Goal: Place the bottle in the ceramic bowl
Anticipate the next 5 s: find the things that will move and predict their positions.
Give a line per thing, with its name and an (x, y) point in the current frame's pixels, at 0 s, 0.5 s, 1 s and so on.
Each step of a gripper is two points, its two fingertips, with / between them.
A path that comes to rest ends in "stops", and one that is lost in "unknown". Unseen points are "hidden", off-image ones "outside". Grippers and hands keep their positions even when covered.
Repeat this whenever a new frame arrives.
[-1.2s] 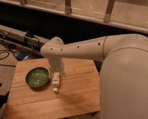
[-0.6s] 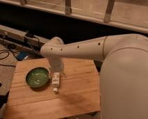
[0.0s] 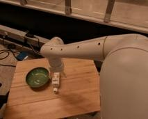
robot's right gripper: (51, 78)/(66, 77) (51, 78)/(66, 77) (51, 78)/(66, 76) (53, 69)/(67, 67) (54, 72)/(68, 71) (54, 74)/(67, 73) (54, 75)/(66, 73) (56, 76)/(68, 74) (53, 77)/(64, 75) (51, 78)/(62, 75) (50, 81)/(62, 78)

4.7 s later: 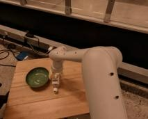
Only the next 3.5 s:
small white bottle: (56, 80) (56, 80) (58, 79) (58, 71) (49, 68) (41, 73) stops
robot's right gripper: (50, 79)/(61, 76) (51, 81)/(61, 78) (57, 79)/(58, 79) (59, 72)/(60, 71) (49, 67)/(50, 66) (39, 73)/(40, 72) (36, 75)/(43, 71) (32, 76)/(47, 69)

